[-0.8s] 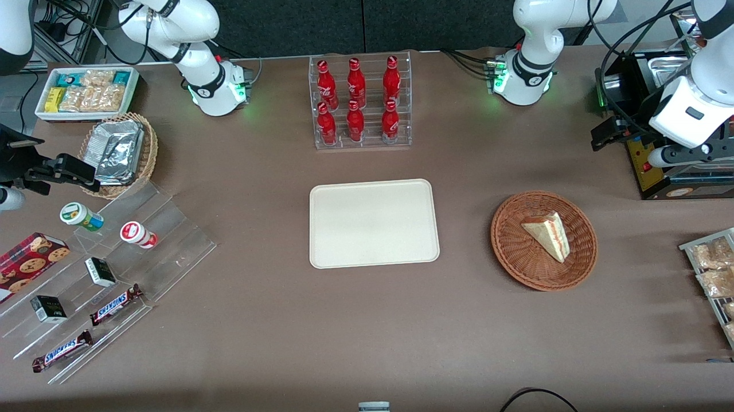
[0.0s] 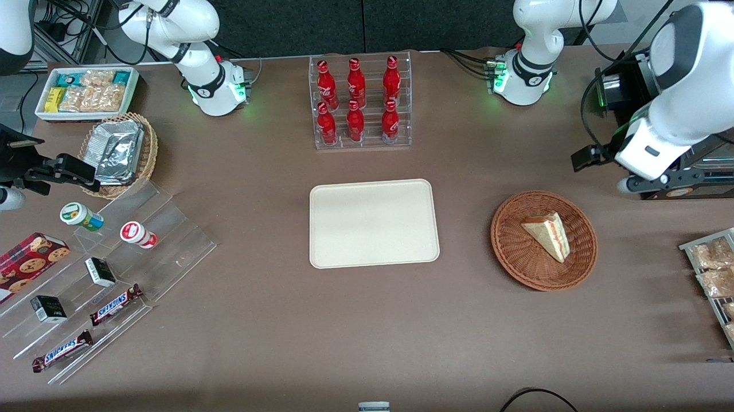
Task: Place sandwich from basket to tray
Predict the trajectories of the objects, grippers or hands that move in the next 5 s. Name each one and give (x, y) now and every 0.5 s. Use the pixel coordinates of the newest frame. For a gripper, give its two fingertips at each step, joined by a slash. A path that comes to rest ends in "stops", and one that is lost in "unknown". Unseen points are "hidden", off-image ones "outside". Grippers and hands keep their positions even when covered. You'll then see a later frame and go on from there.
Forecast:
triangular sandwich: (549, 235) (549, 235) (549, 235) (549, 235) (549, 235) (549, 235) (550, 235) (542, 239) (525, 241) (468, 241) (412, 235)
gripper: (576, 168)/(617, 162) (559, 199)/(590, 185) (549, 218)/(575, 201) (548, 229)/(573, 212) (547, 234)/(571, 216) (543, 234)/(565, 216) (548, 231)/(556, 223) (552, 231)/(556, 228) (526, 228)/(531, 226) (469, 222)/(475, 221) (411, 220)/(416, 219)

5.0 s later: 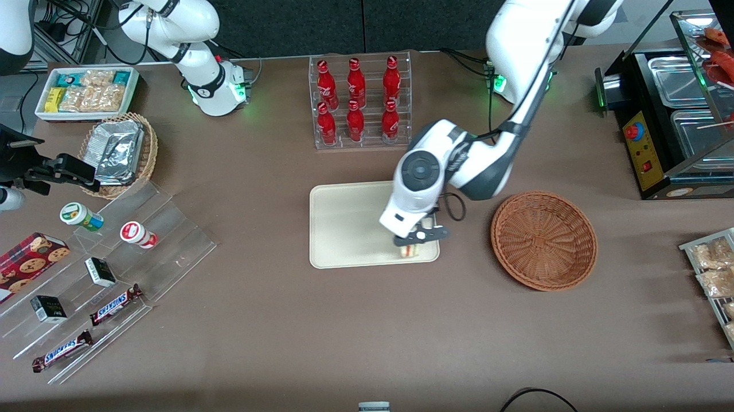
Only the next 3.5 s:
triangular sandwich: (408, 235) (381, 224) stops
gripper: (407, 220)/(413, 219) (380, 213)/(385, 212) (378, 210)/(383, 210) (377, 211)/(385, 210) (365, 213)/(394, 210) (369, 219)/(402, 213) (407, 232)/(442, 221) (456, 238)/(492, 228)

